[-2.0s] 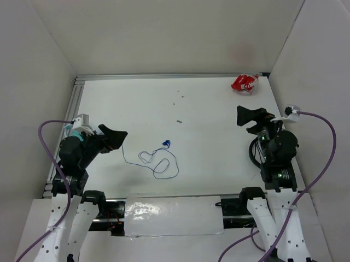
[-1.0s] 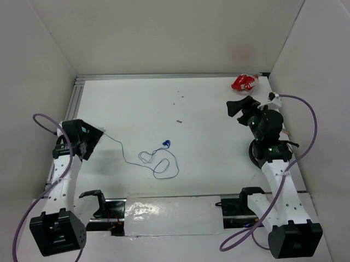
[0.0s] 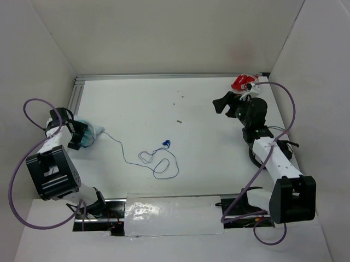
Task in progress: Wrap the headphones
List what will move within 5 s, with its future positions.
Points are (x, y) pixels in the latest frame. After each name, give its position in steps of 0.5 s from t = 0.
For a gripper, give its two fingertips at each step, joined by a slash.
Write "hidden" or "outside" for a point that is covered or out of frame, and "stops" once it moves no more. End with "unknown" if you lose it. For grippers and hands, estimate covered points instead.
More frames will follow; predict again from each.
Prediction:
teal cat-ear headphones: (83, 133) (84, 132) (83, 126) (85, 128) (83, 128) (83, 128) (87, 127) (95, 126) (133, 116) (161, 124) (170, 127)
robot's left gripper: (81, 145)/(86, 131) (84, 145)/(87, 137) (91, 135)/(91, 135) (85, 132)/(96, 119) (91, 121)/(105, 113) (87, 121)/(101, 113) (91, 124)/(98, 120) (103, 117)/(105, 117) (147, 119)/(149, 120) (170, 143)/(171, 145) (174, 143)/(175, 145)
robot's right gripper: (214, 101)/(229, 103) (214, 101)/(229, 103) (215, 100)/(230, 102) (215, 100)/(230, 102) (213, 102)/(228, 105) (213, 102)/(228, 105) (213, 102)/(228, 105) (213, 102)/(228, 105) (206, 101)/(218, 101) (177, 115)/(185, 112) (172, 121)/(183, 121)

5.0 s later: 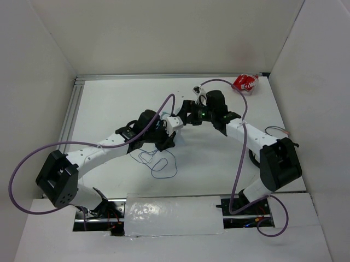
teal cat-ear headphones: (170, 127) (172, 121) (175, 120) (179, 127) (176, 131) (172, 133) (169, 129) (160, 107) (155, 73) (157, 62) (157, 62)
blue earbud cable: (155, 158) (155, 157) (156, 157) (158, 157) (158, 158) (158, 158) (158, 158) (159, 155) (160, 149) (163, 147) (164, 146)
robot's left gripper: (174, 143)/(175, 145) (174, 137)/(175, 139) (173, 129)/(181, 139) (135, 125)/(150, 128) (146, 126)/(158, 132) (154, 127)/(161, 131) (155, 122)/(157, 122) (143, 103)/(146, 103) (134, 63)/(136, 63) (137, 46)/(140, 45) (139, 48)/(141, 48)
robot's right gripper: (172, 121)/(183, 121) (171, 126)/(174, 126) (173, 123)/(176, 122) (181, 123)/(184, 122) (179, 127)/(180, 125) (174, 129)/(175, 127) (171, 127)/(174, 125) (179, 120)/(190, 109) (180, 133)/(191, 123) (158, 141)/(166, 127) (150, 134)/(157, 126)

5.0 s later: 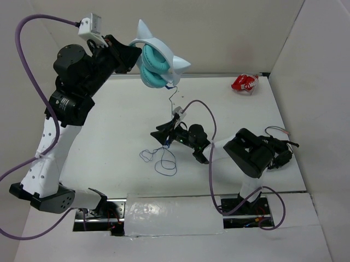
teal cat-ear headphones: (157, 62) (152, 77) (155, 110) (163, 123) (163, 119) (159, 115) (158, 106) (159, 111) (163, 123) stops
blue earbud cable: (164, 146) (171, 144) (176, 140) (182, 137) (176, 145) (176, 149) (173, 147) (174, 145) (177, 143) (177, 138) (176, 142)
robot's left gripper: (139, 48)/(141, 48) (133, 65)/(135, 64) (148, 98)/(149, 98) (156, 113)/(157, 113) (148, 114)/(150, 114) (146, 115)/(147, 114) (142, 103)/(143, 102) (146, 102)/(148, 102) (154, 111)/(155, 111) (154, 115)/(155, 116) (148, 119)/(150, 119)
robot's right gripper: (151, 133)/(156, 127) (178, 117)/(178, 117) (191, 106)/(191, 106) (191, 95)/(191, 95) (172, 111)/(172, 111) (162, 141)/(162, 140) (160, 148)/(162, 142) (164, 134)/(164, 134) (179, 111)/(179, 111) (182, 106)/(182, 106) (177, 119)/(177, 119)

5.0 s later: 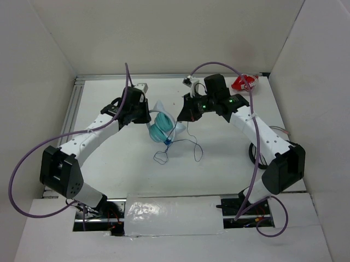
teal cat-ear headphones: (163, 126) (154, 122) (155, 109) (154, 100) (157, 103) (157, 111) (159, 129) (161, 139) (160, 130) (153, 125) (148, 124)
blue earbud cable: (176, 142) (173, 143) (169, 141) (168, 137) (168, 134) (168, 135) (173, 133) (178, 133) (172, 139) (171, 132) (170, 130)
robot's left gripper: (148, 119)/(150, 119) (137, 120)/(139, 119) (137, 108)/(139, 107) (135, 99)/(137, 98) (141, 95)/(142, 95) (147, 96)/(148, 96) (151, 117)/(153, 117) (149, 131)/(151, 131) (143, 127)/(145, 127) (134, 123)/(136, 122) (127, 125)/(129, 124)
robot's right gripper: (177, 119)/(177, 119) (157, 135)/(158, 134) (152, 154)/(154, 147) (149, 141)/(153, 135) (154, 144)/(156, 139) (170, 132)/(170, 132) (187, 104)/(187, 104) (180, 104)/(180, 104) (166, 125)/(166, 125) (172, 121)/(172, 121) (172, 118)/(172, 118)

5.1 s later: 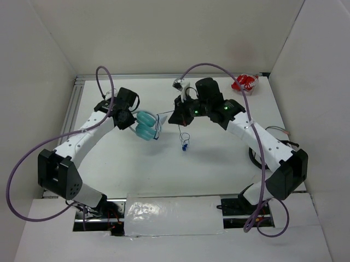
teal cat-ear headphones: (148, 124) (155, 108) (158, 101) (157, 95) (157, 93) (157, 91) (155, 93) (154, 110) (163, 133) (161, 132) (157, 118)
blue earbud cable: (170, 129) (168, 136) (166, 131) (163, 125) (160, 124) (161, 122) (163, 122) (169, 127) (179, 128) (180, 136) (177, 135)
robot's left gripper: (127, 125)/(129, 124) (140, 111)/(141, 110) (144, 98)/(146, 97) (144, 87)/(145, 86) (142, 86)/(143, 85) (142, 86)/(144, 85) (144, 83)/(145, 82) (141, 102)/(142, 102) (152, 123)/(154, 123) (144, 128)/(146, 128) (141, 119)/(142, 118)
robot's right gripper: (168, 121)/(168, 121) (159, 148)/(161, 145) (162, 141)/(167, 134) (157, 143)/(166, 126) (173, 125)/(187, 113) (158, 149)/(170, 136) (152, 149)/(156, 144) (182, 121)/(182, 121) (188, 100)/(188, 100) (176, 118)/(176, 118) (161, 148)/(161, 148)

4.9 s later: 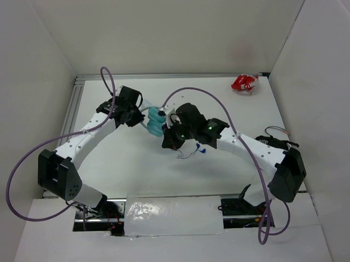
teal cat-ear headphones: (156, 120) (160, 109) (159, 101) (158, 105) (160, 123) (166, 135) (166, 132) (160, 120) (158, 110) (157, 102) (158, 98)
blue earbud cable: (177, 136) (172, 123) (170, 116) (171, 121) (173, 131) (178, 134) (178, 132) (172, 127) (168, 122) (167, 115) (168, 111)
robot's left gripper: (140, 120)/(142, 119) (142, 109)/(144, 107) (141, 98)/(143, 97) (142, 89)/(143, 89) (151, 116)/(152, 116) (153, 129)/(155, 129) (152, 129)/(154, 129) (144, 121)/(145, 120) (142, 113)/(143, 112) (140, 98)/(141, 97) (147, 100)/(148, 99)
robot's right gripper: (162, 146)/(162, 146) (159, 155)/(159, 155) (152, 157)/(152, 157) (172, 148)/(172, 148) (188, 117)/(188, 117) (189, 110)/(189, 110) (182, 119)/(182, 119) (166, 134)/(166, 134) (161, 153)/(161, 153) (170, 147)/(170, 147) (171, 143)/(171, 143)

